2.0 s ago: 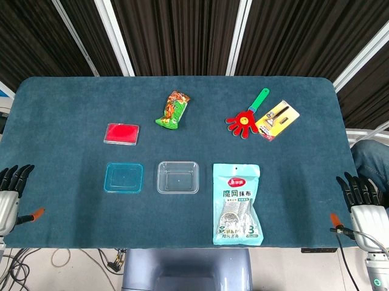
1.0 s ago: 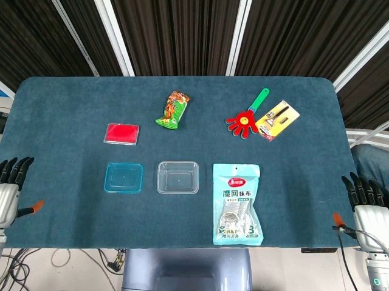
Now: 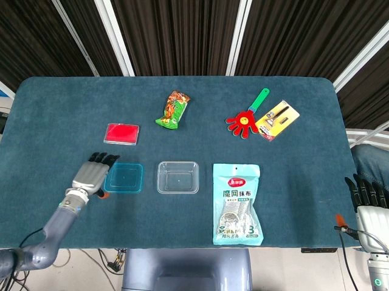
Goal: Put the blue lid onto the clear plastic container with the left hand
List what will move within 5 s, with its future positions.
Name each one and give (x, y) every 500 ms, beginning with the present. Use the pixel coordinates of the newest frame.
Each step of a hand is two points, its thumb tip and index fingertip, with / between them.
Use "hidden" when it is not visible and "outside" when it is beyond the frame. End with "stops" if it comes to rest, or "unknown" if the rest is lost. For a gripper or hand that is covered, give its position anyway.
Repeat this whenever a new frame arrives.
blue plastic lid: (124, 178) (124, 178) (124, 178) (124, 178) (124, 178) (124, 178) (124, 178) (124, 178) (123, 177) (123, 174) (132, 167)
left robot hand: (108, 195)/(120, 156) (117, 195)/(129, 158) (119, 196)/(131, 160) (120, 196)/(132, 159) (120, 195)/(132, 159) (121, 195)/(133, 159) (121, 195)/(134, 159) (122, 195)/(135, 159) (121, 194)/(134, 159) (120, 191)/(133, 154) (129, 186)/(142, 147)

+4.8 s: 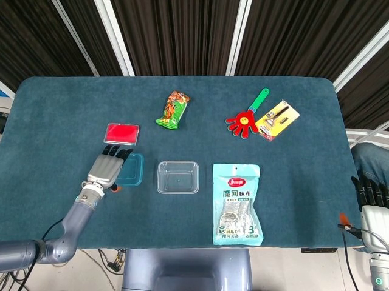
blue plastic lid: (123, 169) (145, 164) (166, 164) (176, 171) (180, 174) (179, 174) stops
left robot hand: (120, 187)/(133, 150) (143, 183)/(155, 143) (163, 183)/(176, 143) (173, 190)/(186, 150) (176, 192)/(189, 154) (175, 193)/(188, 155) (174, 194)/(187, 156) stops

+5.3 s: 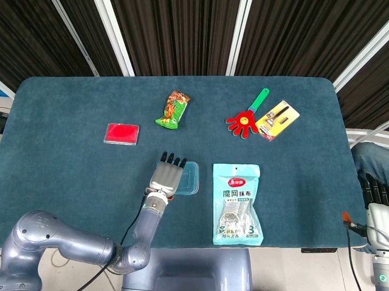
left robot hand: (173, 196)/(186, 159) (174, 196)/(187, 158) (176, 196)/(188, 158) (176, 196)/(188, 158) (177, 196)/(188, 157) (177, 196)/(188, 158) (176, 198)/(188, 159) (172, 196)/(185, 156) (171, 198)/(185, 159) (174, 179)/(180, 162) (169, 166)/(173, 152)

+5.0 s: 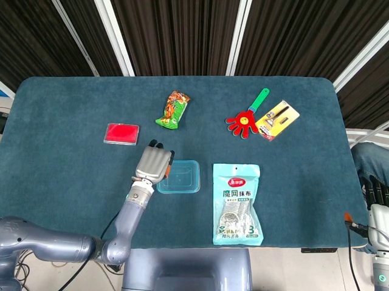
left robot hand: (169, 166)/(173, 152) (171, 169)/(176, 156) (176, 173)/(182, 160) (178, 174)/(185, 161) (179, 175)/(185, 163) (179, 176)/(185, 164) (180, 176)/(186, 165) (180, 177)/(186, 166) (179, 178)/(185, 166) (179, 177)/(185, 165) (179, 174)/(185, 161)

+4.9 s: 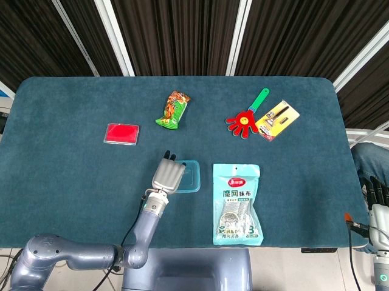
left robot hand: (179, 176)/(185, 164) (177, 165)/(184, 150) (189, 166)/(198, 153) (196, 168)/(205, 156) (195, 167)/(205, 156) (193, 167)/(202, 155) (193, 168)/(201, 156) (193, 171)/(203, 159) (193, 175)/(204, 163) (190, 184)/(200, 173) (189, 188)/(198, 178)

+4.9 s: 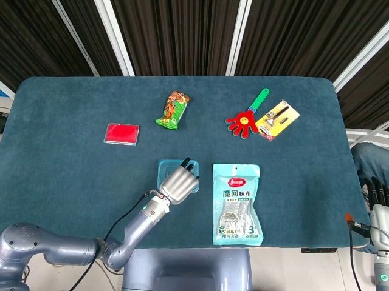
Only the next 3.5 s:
left robot hand: (190, 187)/(199, 178) (188, 189)/(198, 179) (190, 190)/(199, 182) (191, 192)/(201, 183) (191, 192)/(201, 183) (188, 180)/(199, 168) (118, 163)/(120, 140) (62, 192)/(60, 165)
right robot hand: (347, 213)/(363, 178) (347, 213)/(363, 178) (346, 213)/(363, 178) (346, 214)/(363, 178) (346, 213)/(363, 177) (346, 213)/(363, 177) (345, 213)/(361, 177) (343, 213)/(356, 176)

